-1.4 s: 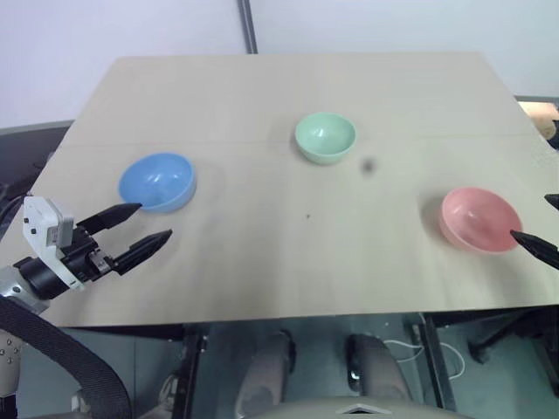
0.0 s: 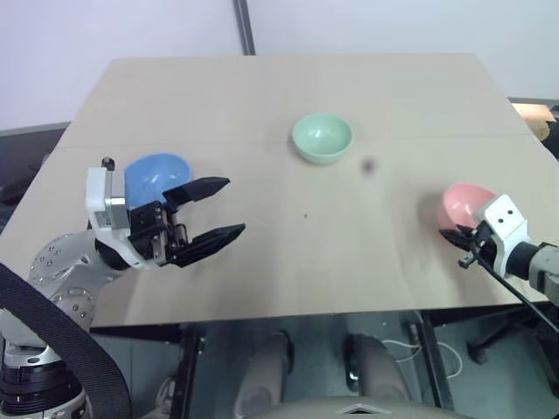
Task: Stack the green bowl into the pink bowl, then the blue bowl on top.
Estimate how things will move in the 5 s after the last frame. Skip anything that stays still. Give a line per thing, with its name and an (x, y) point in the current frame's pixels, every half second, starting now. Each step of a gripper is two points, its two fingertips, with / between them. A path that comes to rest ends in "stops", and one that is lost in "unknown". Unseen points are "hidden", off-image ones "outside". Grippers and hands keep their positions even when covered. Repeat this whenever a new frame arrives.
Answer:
pink bowl: (473, 216) (385, 202) (316, 184) (314, 186) (302, 187) stops
green bowl: (321, 138) (320, 138) (320, 138) (320, 138) (303, 137) (307, 135) (316, 125) (310, 137) (304, 169) (305, 184) (306, 184)
blue bowl: (155, 183) (153, 183) (152, 182) (152, 182) (136, 191) (136, 191) (136, 191) (137, 190) (140, 189) (139, 188) (151, 173)
left gripper: (230, 180)/(245, 226) (208, 180)/(232, 216) (186, 178)/(218, 205) (197, 167)/(225, 195) (189, 170)/(218, 199) (182, 175)/(215, 202) (176, 176)/(210, 204) (179, 168)/(212, 194) (160, 179)/(199, 202) (143, 192)/(177, 219) (165, 186)/(183, 204)
right gripper: (455, 224)/(438, 230) (370, 213)/(355, 233) (312, 189)/(295, 224) (345, 116)/(326, 151) (342, 132)/(345, 169) (320, 127)/(329, 157) (329, 143)/(332, 155) (327, 168)/(329, 173) (332, 159)/(330, 185) (336, 148)/(325, 185) (342, 145)/(323, 187)

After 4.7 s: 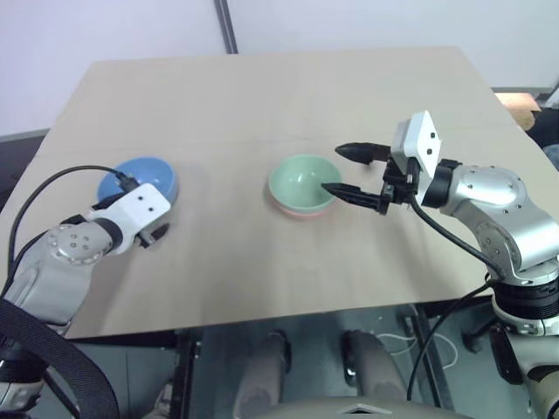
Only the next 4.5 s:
blue bowl: (138, 188) (160, 163) hidden (192, 161) (177, 161) (172, 164) (170, 165) (208, 168) (274, 172) (307, 177)
left gripper: (142, 194)/(169, 224) (181, 181)/(191, 191) (258, 149)/(260, 158) (217, 164)/(226, 173) (195, 176)/(206, 194) (196, 165)/(218, 196) (190, 177)/(201, 192) (222, 170)/(226, 189) (274, 152)/(275, 186) (294, 120)/(301, 167)
right gripper: (335, 149)/(321, 185) (347, 141)/(325, 188) (387, 150)/(360, 191) (398, 152)/(366, 193) (382, 151)/(355, 196) (383, 151)/(357, 197) (383, 153)/(358, 198) (394, 155)/(365, 198) (411, 159)/(377, 198) (423, 161)/(385, 196)

